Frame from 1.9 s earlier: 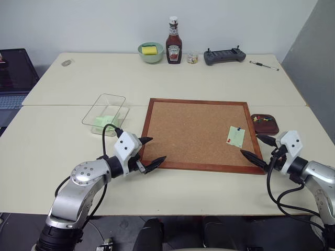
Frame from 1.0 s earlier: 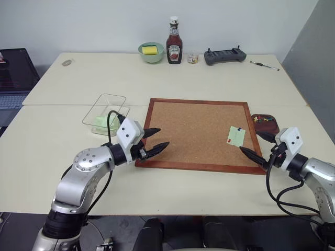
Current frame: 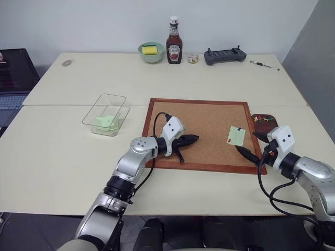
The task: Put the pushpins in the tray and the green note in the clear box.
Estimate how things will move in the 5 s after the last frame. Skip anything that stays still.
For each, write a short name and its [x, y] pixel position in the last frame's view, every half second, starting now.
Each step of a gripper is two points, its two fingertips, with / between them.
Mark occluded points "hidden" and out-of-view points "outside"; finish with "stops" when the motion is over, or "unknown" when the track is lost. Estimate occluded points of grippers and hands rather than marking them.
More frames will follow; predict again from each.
blue pushpin: [239, 129] [239, 129] [239, 129] hidden hidden hidden hidden hidden [265, 120] stops
right gripper: [235, 146]/[252, 132] [231, 136]/[248, 124] [232, 131]/[242, 124] [238, 129]/[239, 128] [238, 129]/[239, 127] [245, 122]/[247, 121] [259, 119]/[261, 117] [266, 123]/[267, 122] [263, 126]/[273, 118] [246, 141]/[260, 130] [237, 149]/[248, 138]

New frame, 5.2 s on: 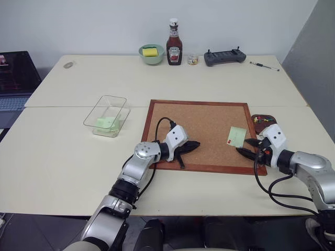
green note: [236, 136] [236, 136] [237, 136] [237, 136] [237, 138] [237, 138] [237, 138] [237, 138] [237, 138] [236, 137] [238, 128]
white pushpin: [240, 145] [240, 144] [241, 143] [242, 138] [244, 133] hidden hidden hidden hidden [263, 124] hidden
right gripper: [236, 149]/[244, 140] [237, 147]/[242, 142] [239, 145]/[241, 142] [239, 140]/[242, 137] [247, 132]/[250, 130] [264, 122]/[267, 120] [259, 123]/[267, 118] [245, 133]/[259, 123] [229, 143]/[239, 135] [225, 143]/[231, 138] [228, 133]/[230, 131]

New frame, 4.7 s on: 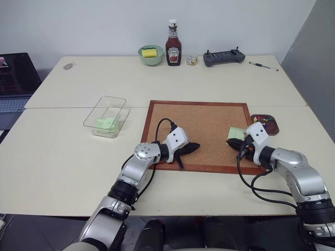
green note: [236, 137] [239, 122] [233, 125] [224, 124] [215, 124] [207, 123] [206, 122] [204, 121] [203, 120] stops
red pushpin: hidden hidden hidden hidden hidden [203, 135] [201, 134] [199, 134] [198, 131] [200, 125] [202, 123]
left gripper: [200, 144]/[200, 146] [200, 144]/[200, 146] [199, 142]/[200, 146] [203, 135]/[203, 139] [208, 129]/[206, 132] [213, 123]/[210, 125] [212, 122]/[210, 124] [212, 121]/[210, 122] [210, 119]/[209, 120] [208, 117]/[208, 118] [207, 116]/[207, 117]
right gripper: [226, 142]/[228, 140] [229, 127]/[231, 125] [225, 128]/[227, 126] [216, 131]/[218, 129] [208, 134]/[209, 132] [201, 136]/[202, 134] [199, 136]/[200, 133] [197, 135]/[198, 132] [196, 132]/[197, 129] [198, 126]/[199, 123] [201, 124]/[202, 120]

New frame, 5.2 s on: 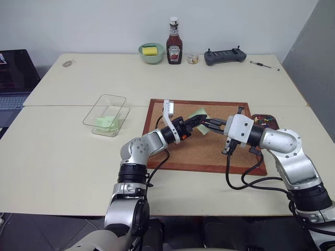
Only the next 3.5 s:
green note: [200, 121] [196, 121] [191, 121] [189, 120] [160, 110] [108, 101] [97, 112] [104, 120]
left gripper: [207, 115]/[207, 117] [201, 115]/[201, 116] [195, 115]/[195, 116] [194, 113]/[193, 115] [164, 102]/[164, 104] [111, 92]/[112, 94] [90, 101]/[100, 100] [84, 105]/[106, 100]
right gripper: [202, 123]/[203, 120] [230, 124]/[231, 122] [265, 126]/[267, 124] [260, 125]/[269, 120] [232, 125]/[247, 109] [188, 129]/[197, 106] [175, 132]/[182, 108] [174, 132]/[182, 108]

